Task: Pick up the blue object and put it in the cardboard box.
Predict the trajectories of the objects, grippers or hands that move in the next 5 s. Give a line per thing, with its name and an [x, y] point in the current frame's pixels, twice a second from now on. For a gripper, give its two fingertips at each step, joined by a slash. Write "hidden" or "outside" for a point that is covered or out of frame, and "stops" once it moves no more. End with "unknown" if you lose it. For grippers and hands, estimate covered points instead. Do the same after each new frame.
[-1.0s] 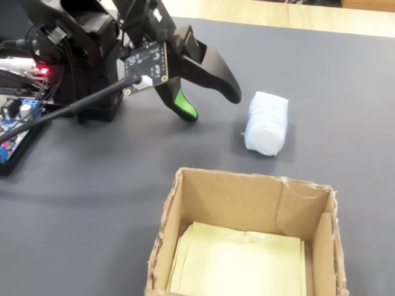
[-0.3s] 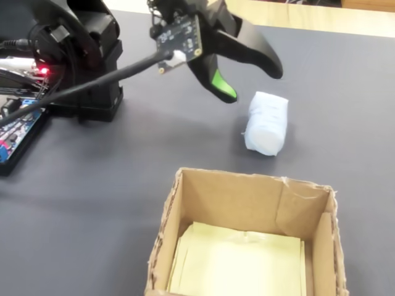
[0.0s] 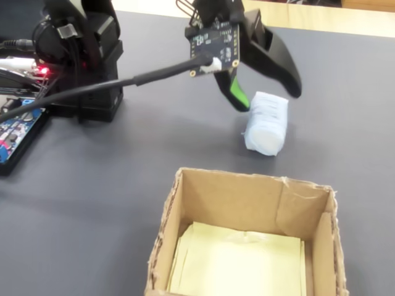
light blue roll: [267, 123] [265, 124] [268, 129] [271, 135] [274, 141] [276, 146] [228, 236] [209, 271] stops
gripper: [294, 100]/[259, 107] [285, 127]/[252, 128] [294, 132]/[271, 136] [331, 113]/[307, 127] [324, 108]/[308, 127] [296, 158]/[286, 170] [284, 164]/[272, 178] [332, 86]/[307, 116] [301, 62]/[277, 91] [260, 86]/[239, 107] [250, 96]/[227, 114]

